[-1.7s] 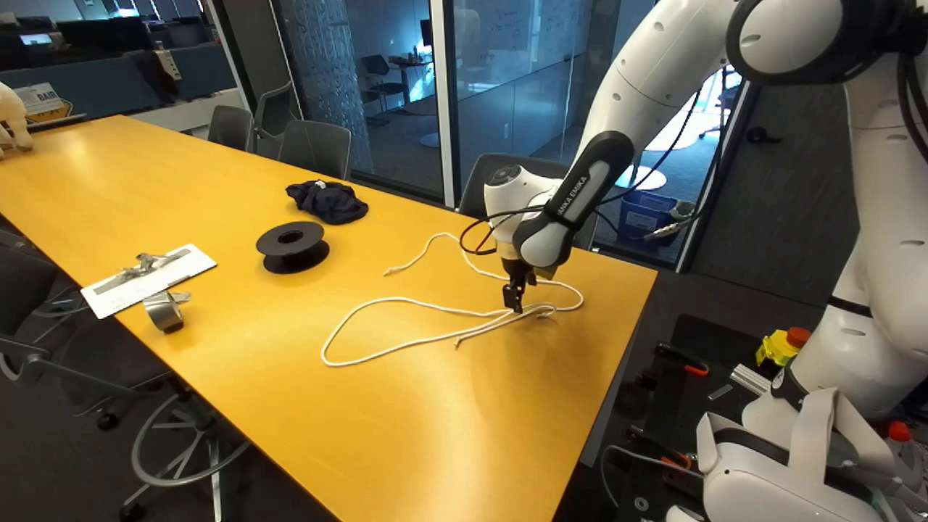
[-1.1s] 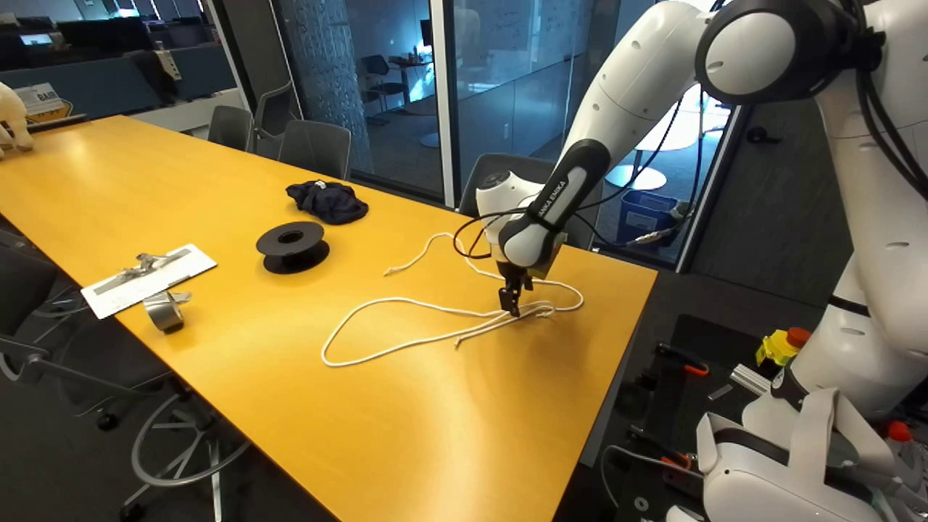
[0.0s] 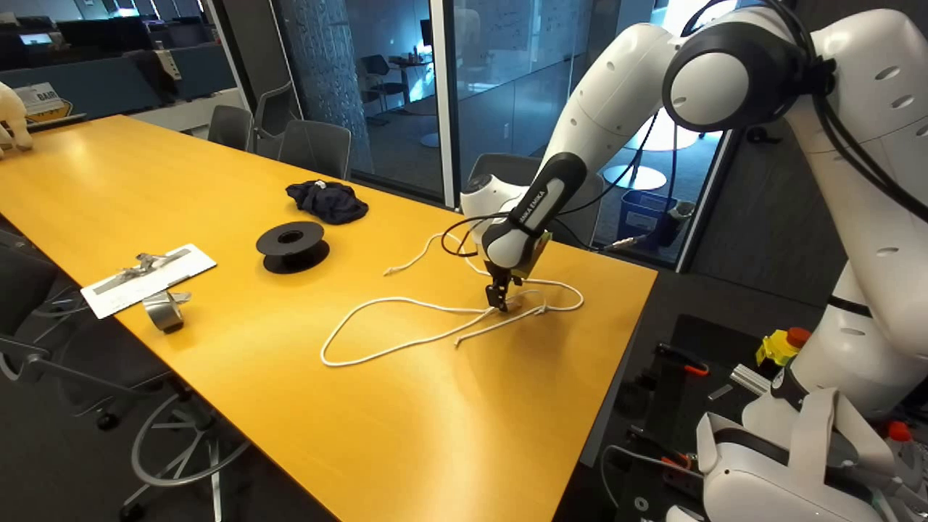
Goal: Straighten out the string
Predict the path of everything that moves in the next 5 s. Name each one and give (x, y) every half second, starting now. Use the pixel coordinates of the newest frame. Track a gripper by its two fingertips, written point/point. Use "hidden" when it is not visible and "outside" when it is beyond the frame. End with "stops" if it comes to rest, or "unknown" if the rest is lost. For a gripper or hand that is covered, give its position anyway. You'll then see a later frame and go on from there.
gripper: (518, 286)/(505, 310) (513, 278)/(499, 303) (511, 273)/(495, 298) (513, 279)/(499, 305) (514, 281)/(499, 307) (514, 277)/(499, 303) (511, 275)/(495, 300) (508, 271)/(490, 296) (505, 268)/(485, 292) (503, 264)/(482, 286) (508, 270)/(485, 292)

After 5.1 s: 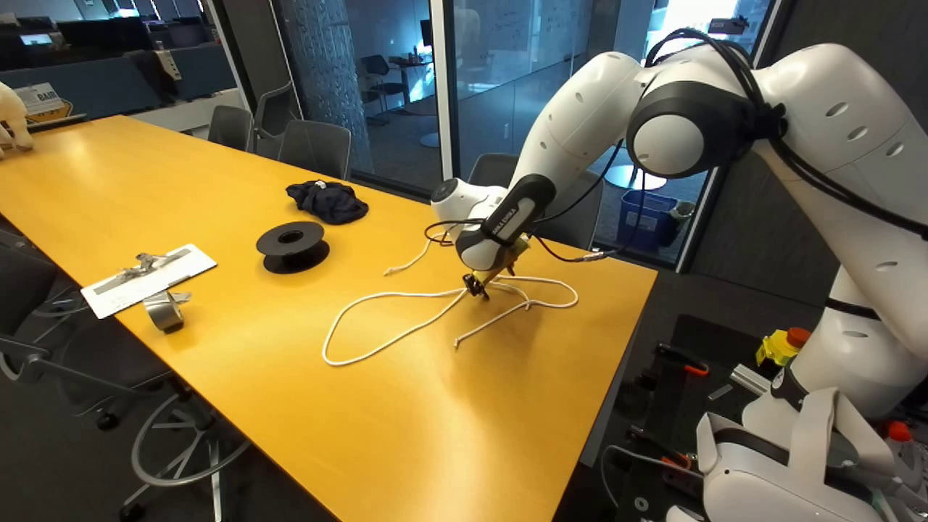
gripper: (511, 274)/(488, 296) (531, 280)/(504, 298) (540, 285)/(512, 297) (534, 293)/(513, 301) (524, 297)/(518, 299) (527, 296)/(526, 297) (544, 282)/(543, 283) (555, 288)/(555, 290) (549, 293)/(549, 295) stops

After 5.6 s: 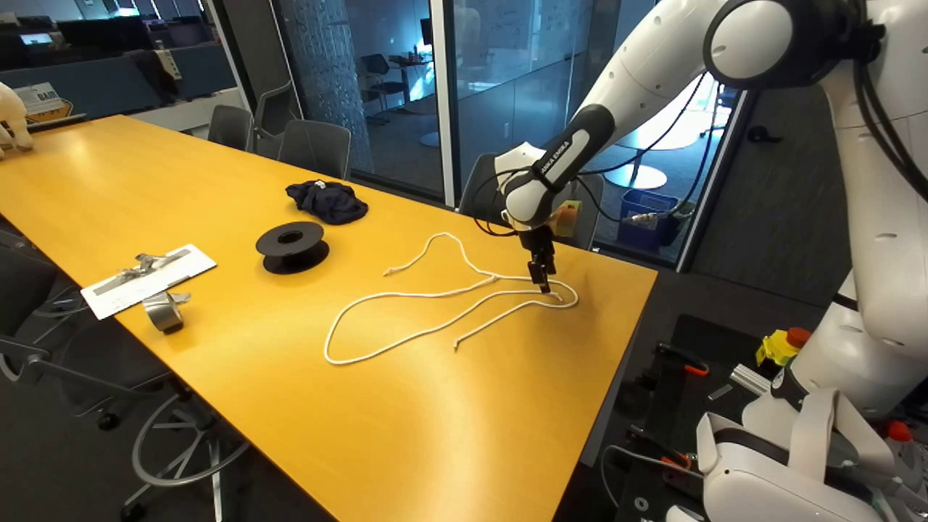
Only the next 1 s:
gripper: (552, 274)/(548, 291) (578, 260)/(562, 284) (599, 237)/(573, 261)

